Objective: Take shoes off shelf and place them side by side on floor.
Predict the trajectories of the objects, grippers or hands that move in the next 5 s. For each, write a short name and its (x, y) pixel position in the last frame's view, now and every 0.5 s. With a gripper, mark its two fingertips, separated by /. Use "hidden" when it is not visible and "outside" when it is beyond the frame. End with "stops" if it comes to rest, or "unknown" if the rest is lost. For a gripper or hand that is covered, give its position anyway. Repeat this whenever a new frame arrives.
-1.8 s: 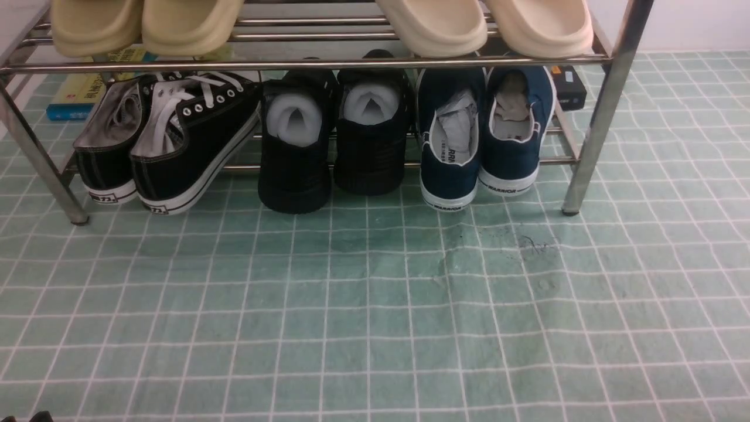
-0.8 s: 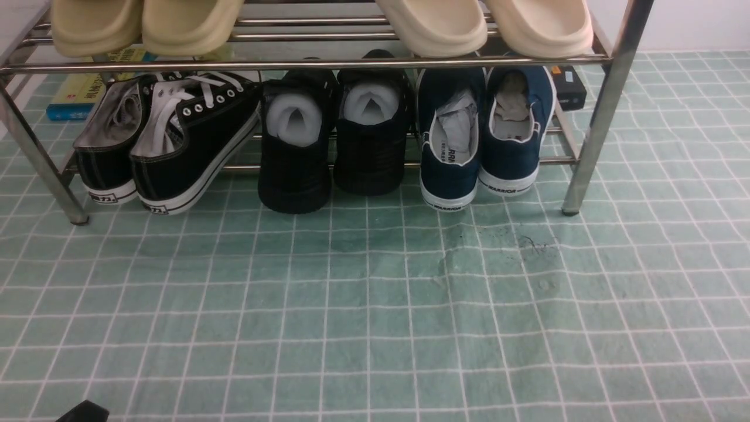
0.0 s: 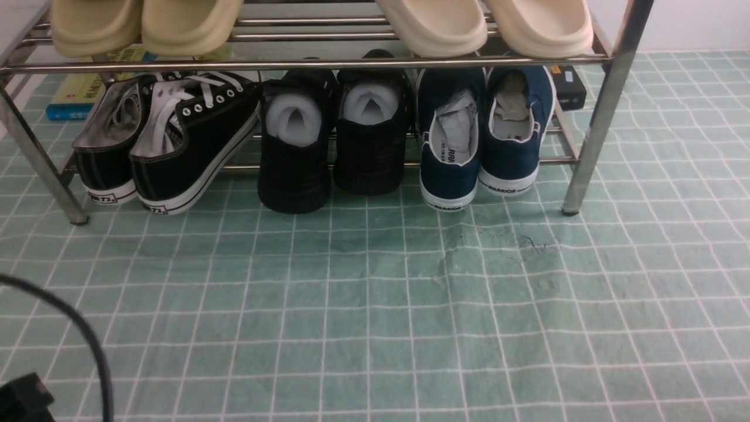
black canvas sneaker with white laces: (120, 134) (120, 134) (120, 134) (120, 134) (120, 135) (113, 141) (86, 140) (58, 159) (55, 263) (66, 328) (90, 336)
robot's left gripper: (30, 420)/(30, 420) (37, 230)/(59, 223) (59, 163)/(105, 152) (48, 145)/(89, 135) (62, 152)/(101, 144) (83, 162)/(84, 162) (21, 144)/(23, 144) outside outside outside outside

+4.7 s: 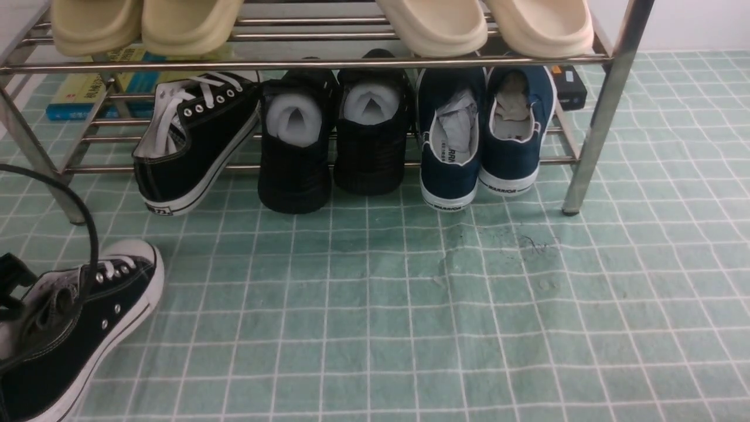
black canvas sneaker with white laces: (73, 334) (102, 338) (108, 340) stops
black canvas sneaker with white laces: (195, 138) (195, 138) (195, 138) (195, 138) (195, 138) (195, 140) (188, 161) (176, 195) (174, 247) (191, 282) (197, 319)
robot's left gripper: outside (13, 364)/(24, 356) outside/(40, 279) (66, 177)/(66, 177) (110, 154)/(151, 142) (121, 150)/(158, 143) (151, 162)/(155, 162) (126, 190)/(129, 189) (105, 295)/(109, 293) (138, 295)/(141, 294) (150, 332)/(154, 331)

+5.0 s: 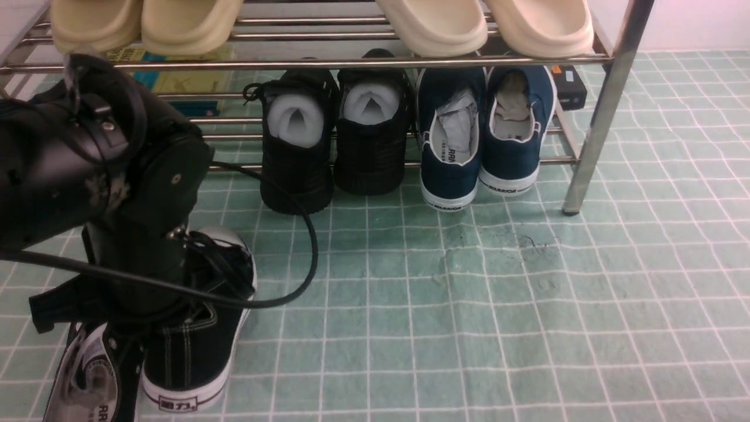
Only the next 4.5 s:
black canvas sneaker with white laces: (197, 319) (217, 328) stops
robot's left gripper: (150, 332)/(154, 331) (165, 324)/(195, 318) (117, 219)/(118, 219) (194, 355)/(196, 356) (198, 381)/(201, 381) (93, 351)/(98, 352) (25, 403)/(32, 403) outside stops

